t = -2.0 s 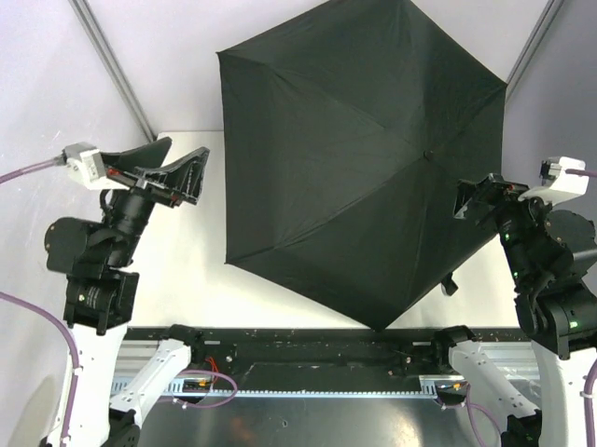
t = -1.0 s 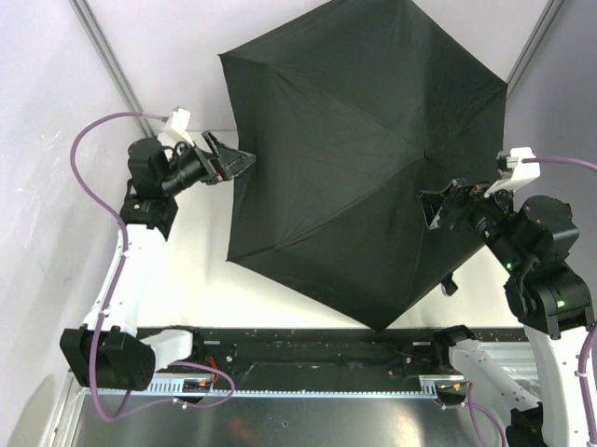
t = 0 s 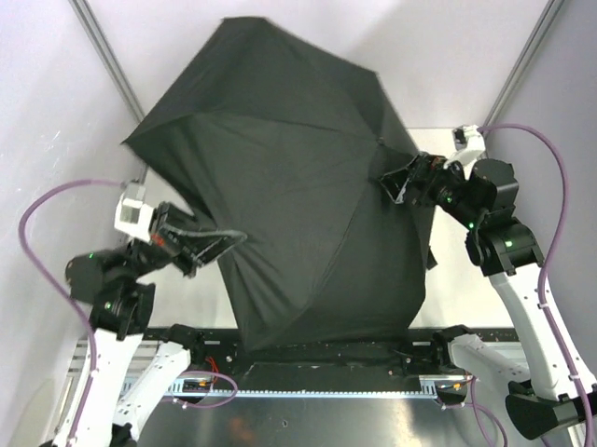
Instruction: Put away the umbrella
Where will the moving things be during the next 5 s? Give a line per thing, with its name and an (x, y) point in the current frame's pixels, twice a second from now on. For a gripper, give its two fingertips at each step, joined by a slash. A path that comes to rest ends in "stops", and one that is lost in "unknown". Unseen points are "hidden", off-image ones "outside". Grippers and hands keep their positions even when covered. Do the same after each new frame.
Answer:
black folding umbrella: (298, 186) (289, 179) (296, 155) (297, 149) (309, 147) (322, 146) (329, 142) (335, 142) (335, 146) (331, 142) (329, 104)
robot's left gripper: (247, 228)/(247, 228) (255, 203)/(255, 203) (233, 125)/(233, 125) (232, 111)/(232, 111) (231, 97)/(231, 97) (247, 114)/(247, 114) (284, 119)/(284, 119) (292, 115)/(292, 115) (291, 127)/(291, 127) (289, 143)/(292, 143) (228, 206)/(246, 217)
robot's right gripper: (380, 177)/(408, 178) (353, 133)/(375, 139) (493, 145)/(522, 170) (459, 209)/(488, 233) (422, 259)/(444, 284) (392, 202)/(399, 220) (384, 216)/(401, 233) (373, 262)/(392, 272) (291, 232)/(318, 232) (303, 190)/(303, 190) (291, 175)/(291, 175)

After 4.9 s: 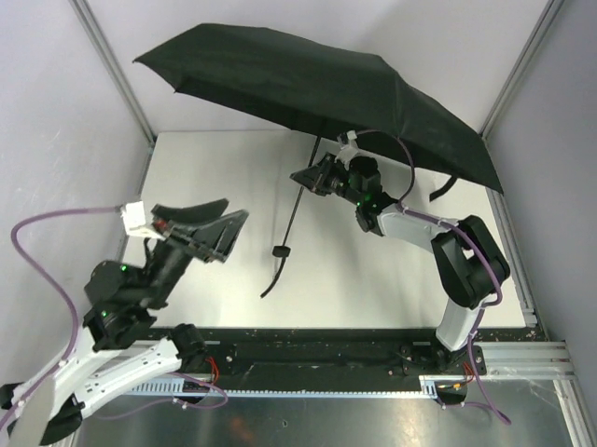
robot's left gripper: (231, 199)/(250, 208) (274, 226)/(296, 224) (304, 233)/(310, 233) (302, 231)/(302, 231) (296, 235)/(296, 235) (277, 218)/(301, 220) (320, 221)/(323, 223) (324, 238)/(325, 238) stops
robot's right gripper: (292, 176)/(292, 176) (288, 177)/(288, 178) (288, 178)/(288, 178) (295, 168)/(304, 173) (293, 144)/(298, 146) (301, 146)/(301, 147) (293, 148)/(293, 149) (299, 148)/(307, 158) (316, 120)/(317, 138) (336, 96)/(331, 111) (334, 97)/(331, 103)

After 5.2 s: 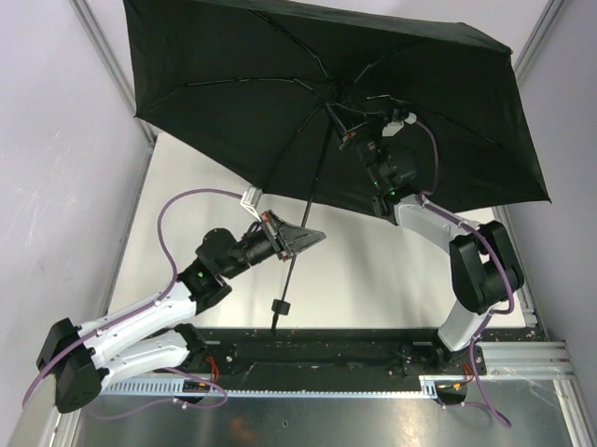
black folding umbrella: (333, 105) (345, 114) (351, 114) (353, 117) (349, 96) (330, 144) (333, 140) (328, 155) (340, 159) (366, 154) (387, 169)
robot's left gripper: (324, 234)/(324, 234) (328, 229)/(328, 229) (327, 244)/(332, 243) (340, 263)/(341, 263) (340, 232)/(340, 232) (326, 235)/(333, 233) (325, 245)/(337, 246) (337, 230)/(342, 232) (334, 246)/(335, 246) (300, 262)/(309, 270) (208, 194)/(210, 227)
robot's right gripper: (330, 102)/(329, 105) (332, 121)/(332, 125) (341, 118)/(340, 121) (344, 113)/(344, 116) (315, 162)/(316, 164) (315, 168)/(316, 170) (314, 165)/(316, 166) (311, 175)/(312, 174) (320, 195)/(321, 196) (349, 167)/(350, 167) (361, 186)/(360, 183)

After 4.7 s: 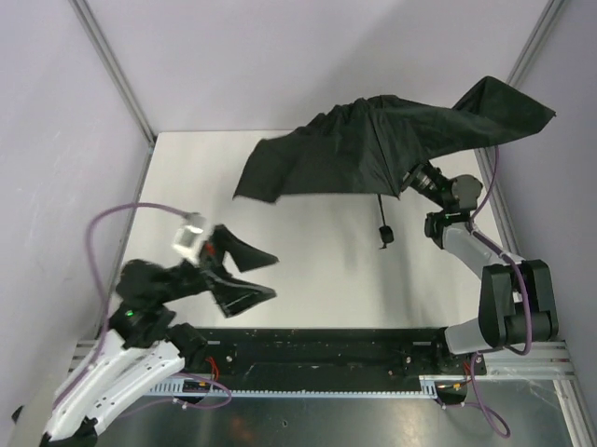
black folding umbrella: (387, 147) (386, 190) (375, 201) (377, 207) (375, 216) (369, 213) (363, 215) (356, 214) (356, 218) (356, 221) (363, 218)
robot's left gripper: (279, 257)/(278, 286) (253, 153)/(269, 162) (304, 182)/(317, 198) (284, 193)/(296, 205) (275, 173)/(275, 173) (277, 188)/(294, 205) (313, 173)/(331, 185) (309, 178)/(316, 183) (290, 179)/(304, 195) (313, 162)/(327, 178) (270, 185)/(284, 197)
robot's right gripper: (362, 163)/(363, 161) (355, 202)/(354, 197) (343, 214)/(342, 209) (341, 219)/(339, 213) (338, 226)/(337, 220) (336, 221)/(335, 215) (328, 225)/(328, 219) (326, 232)/(326, 226) (327, 236)/(326, 230) (326, 238)/(325, 232) (333, 222)/(333, 216)

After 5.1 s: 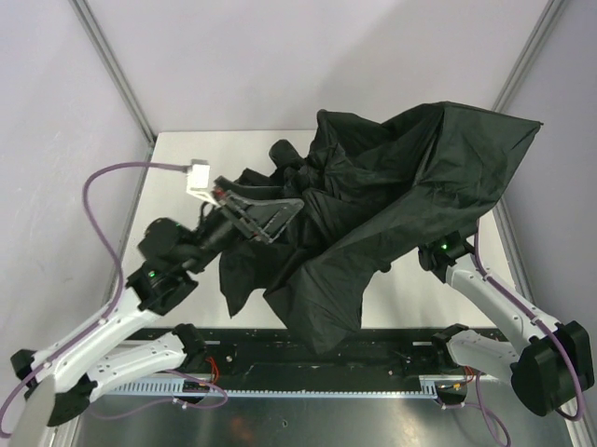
black folding umbrella: (366, 216) (364, 218) (362, 220) (361, 219) (359, 214) (348, 209) (315, 195) (275, 193) (281, 211) (284, 219) (276, 220)
robot's left gripper: (288, 188)/(304, 199) (308, 188)/(321, 205) (307, 186)/(319, 202) (315, 182)/(325, 198) (322, 177)/(330, 197) (331, 177)/(337, 187) (275, 171)/(280, 176) (237, 171)/(242, 170) (261, 186)/(270, 185) (271, 198)/(279, 200) (266, 197)/(274, 199)
robot's right gripper: (333, 222)/(332, 216) (330, 225)/(329, 219) (328, 226)/(328, 220) (327, 228)/(326, 222) (320, 229)/(320, 222) (315, 234)/(315, 228) (314, 244)/(325, 222) (312, 280)/(326, 258) (287, 281)/(286, 266) (265, 279)/(268, 261) (345, 255)/(361, 229)

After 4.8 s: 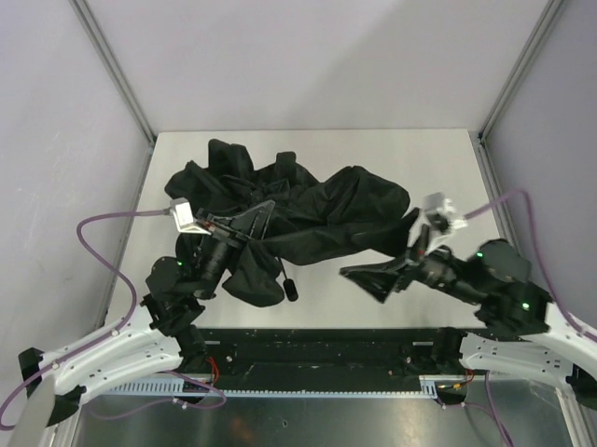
black folding umbrella: (278, 220) (272, 222) (269, 229) (269, 227) (276, 228) (283, 230) (289, 236) (290, 235) (286, 229) (278, 215) (282, 218)
robot's left gripper: (264, 197)/(272, 199) (267, 198)/(276, 200) (272, 198)/(282, 199) (277, 207)/(285, 211) (272, 213)/(279, 222) (299, 226)/(302, 237) (296, 231)/(298, 243) (291, 235)/(291, 248) (289, 228)/(289, 242) (289, 204)/(295, 213) (297, 204)/(304, 211)
robot's right gripper: (336, 268)/(347, 238) (327, 246)/(342, 232) (274, 279)/(274, 279) (294, 299)/(294, 272) (360, 274)/(370, 251) (292, 265)/(292, 265) (316, 294)/(319, 267) (351, 287)/(364, 261) (338, 280)/(339, 277) (342, 272)/(342, 272) (294, 291)/(294, 291)

